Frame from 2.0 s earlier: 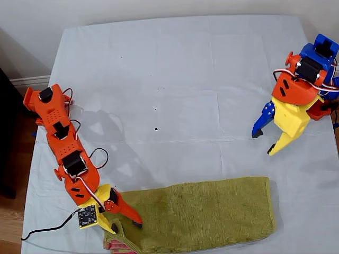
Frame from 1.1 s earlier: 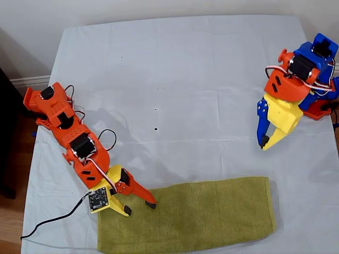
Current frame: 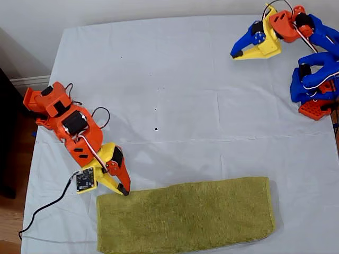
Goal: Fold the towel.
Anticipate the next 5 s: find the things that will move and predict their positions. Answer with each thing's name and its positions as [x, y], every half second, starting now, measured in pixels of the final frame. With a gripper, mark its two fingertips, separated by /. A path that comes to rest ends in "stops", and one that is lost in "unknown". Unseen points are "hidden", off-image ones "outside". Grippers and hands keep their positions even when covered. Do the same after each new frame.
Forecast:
left gripper: [124, 194]/[128, 195] [125, 182]/[128, 182] [126, 170]/[129, 169] [122, 171]/[124, 171] [115, 177]/[118, 177] [106, 188]/[109, 188] [95, 200]/[98, 200] [83, 214]/[85, 214] [83, 217]/[96, 219] [87, 217]/[112, 223] [94, 214]/[130, 217]
right gripper: [234, 59]/[232, 57] [235, 71]/[234, 69] [236, 83]/[235, 81] [239, 94]/[238, 92] [244, 104]/[242, 102] [252, 107]/[250, 105] [256, 108]/[254, 107] stops

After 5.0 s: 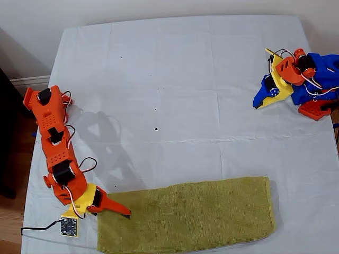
olive green towel: [188, 216] [188, 216] [188, 216] [188, 216] [188, 216] [188, 216] [188, 216] [183, 214] [167, 206] [151, 195] [141, 187]
left gripper: [94, 214]/[130, 217] [97, 218]/[132, 220] [96, 220]/[131, 221] [97, 220]/[131, 221] [101, 221]/[133, 222] [106, 222]/[131, 223] [116, 223]/[127, 224] [115, 219]/[122, 219] [102, 202]/[107, 201] [94, 182]/[100, 182] [95, 169]/[101, 169]

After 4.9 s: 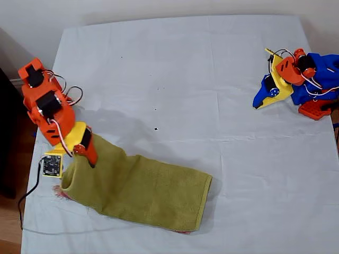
olive green towel: [138, 186] [155, 189] [161, 194] [165, 197] stops
left gripper: [87, 167]/[94, 167] [125, 176]/[132, 176] [155, 190]/[161, 189] [177, 199]/[185, 198] [177, 190]/[197, 192] [163, 169]/[176, 170] [150, 104]/[156, 104] [128, 87]/[131, 87] [110, 103]/[112, 103] [105, 110]/[107, 109] [104, 112]/[106, 111]

